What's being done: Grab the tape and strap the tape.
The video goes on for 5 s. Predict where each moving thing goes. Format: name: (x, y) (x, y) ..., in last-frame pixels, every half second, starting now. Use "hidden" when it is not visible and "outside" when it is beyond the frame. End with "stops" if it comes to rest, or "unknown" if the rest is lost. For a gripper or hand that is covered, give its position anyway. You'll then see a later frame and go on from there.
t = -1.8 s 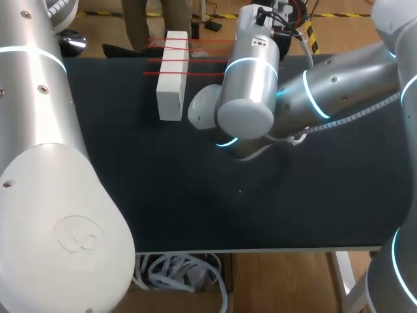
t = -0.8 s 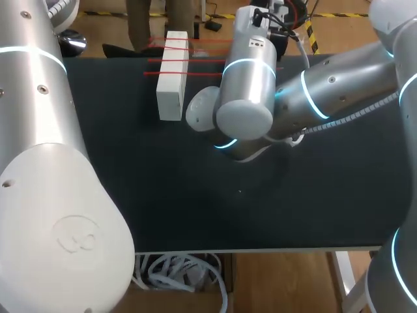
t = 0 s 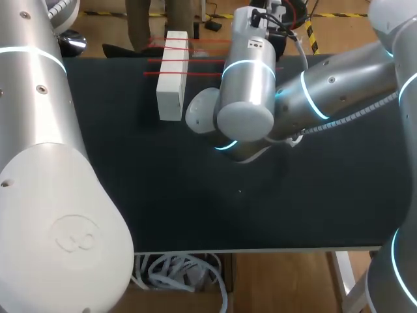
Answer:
robot's right gripper: outside outside outside outside outside outside outside outside outside (264, 3) (282, 19)

